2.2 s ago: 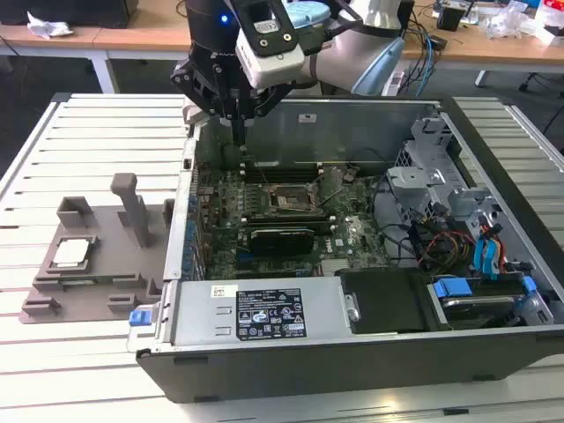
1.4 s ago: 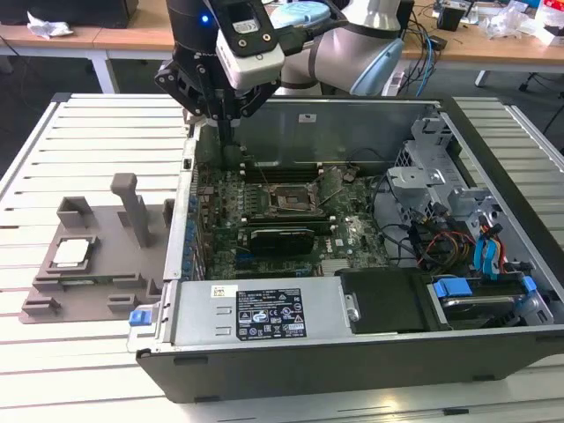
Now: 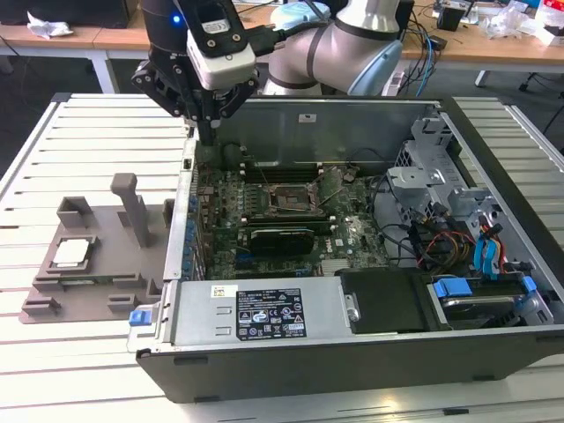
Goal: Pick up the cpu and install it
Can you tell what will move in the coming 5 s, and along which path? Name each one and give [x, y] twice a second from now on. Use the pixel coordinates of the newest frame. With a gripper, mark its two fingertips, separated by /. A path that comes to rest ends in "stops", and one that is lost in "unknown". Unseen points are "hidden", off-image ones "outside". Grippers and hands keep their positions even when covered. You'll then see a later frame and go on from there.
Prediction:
gripper: [214, 144]/[213, 144] [203, 144]/[203, 144] [193, 144]/[193, 144] [179, 145]/[178, 145] [168, 145]/[168, 145] [160, 146]/[160, 146] [155, 146]/[154, 146] [146, 146]/[146, 146] [139, 147]/[139, 147] [133, 147]/[132, 147] [128, 147]/[127, 147]

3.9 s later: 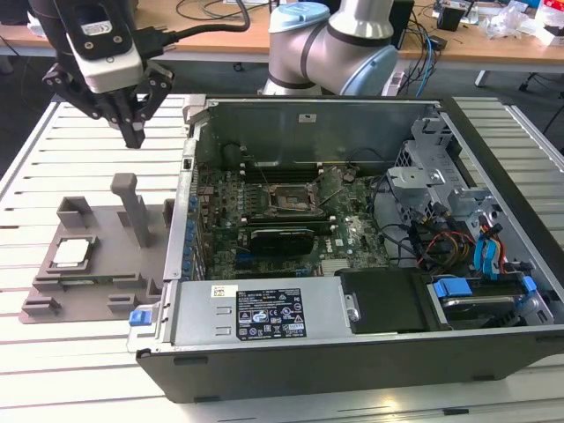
gripper: [140, 146]/[140, 146] [134, 147]/[134, 147] [129, 147]/[128, 147] [121, 147]/[121, 147] [113, 148]/[112, 148] [106, 148]/[106, 148] [98, 148]/[97, 148] [91, 148]/[91, 148] [84, 149]/[83, 148] [76, 149]/[75, 149] [69, 149]/[69, 149]

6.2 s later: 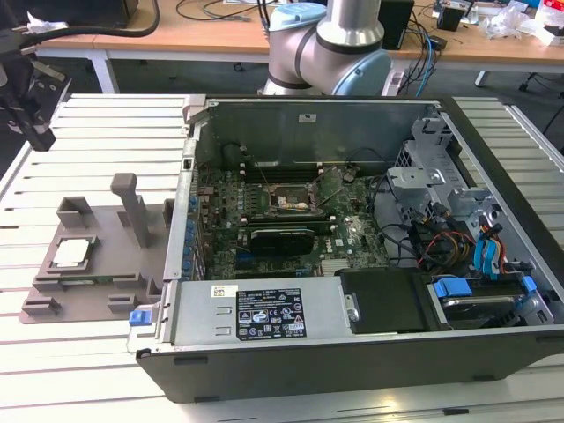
gripper: [49, 150]/[49, 150] [38, 150]/[37, 150] [24, 151]/[23, 151] [21, 151]/[20, 151] [20, 151]/[20, 151] [19, 151]/[19, 151] [21, 151]/[16, 151] [29, 151]/[7, 151] [35, 150]/outside [32, 156]/outside [33, 158]/outside

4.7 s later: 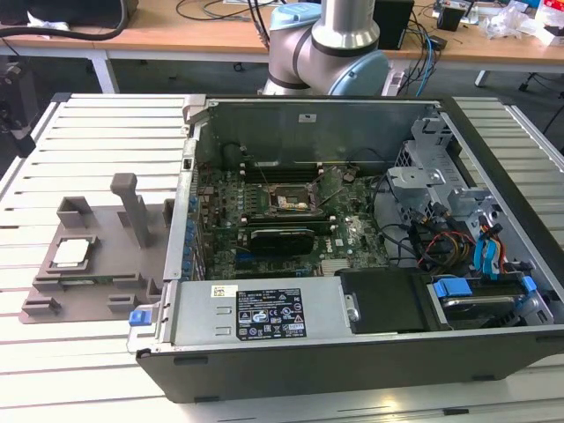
gripper: [32, 157]/outside [34, 159]/outside [35, 161]/outside [37, 164]/outside [37, 165]/outside [39, 167]/[1, 167] [40, 170]/[3, 169] [42, 171]/[4, 171] [43, 173]/[6, 173] [44, 175]/[7, 174] [45, 177]/[8, 176]

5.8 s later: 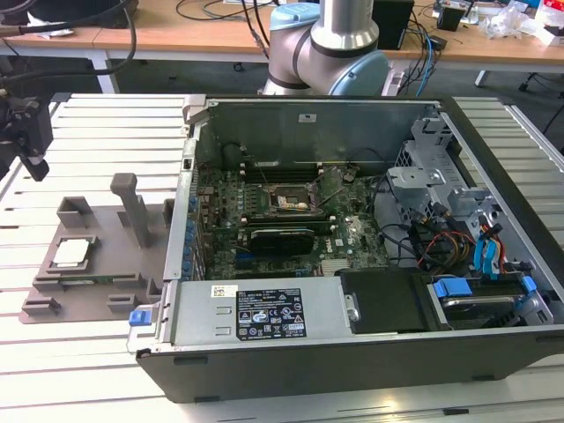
gripper: [47, 179]/[10, 179] [48, 182]/[12, 182] [50, 184]/[14, 184] [51, 186]/[15, 185] [52, 188]/[17, 187] [53, 190]/[18, 190] [54, 191]/[19, 191] [55, 193]/[21, 192] [57, 196]/[22, 195] [58, 197]/[24, 197] [63, 205]/[30, 205]

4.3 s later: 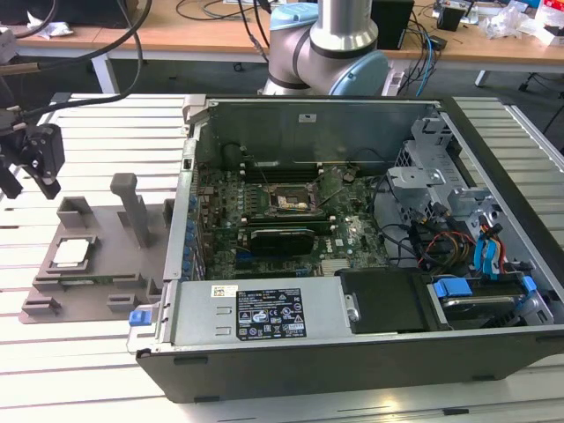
gripper: [58, 197]/[23, 196] [60, 201]/[27, 201] [64, 206]/[31, 206] [65, 208]/[32, 208] [66, 210]/[33, 210] [68, 213]/[35, 212] [69, 215]/[37, 214] [70, 217]/[38, 216] [72, 219]/[40, 218] stops

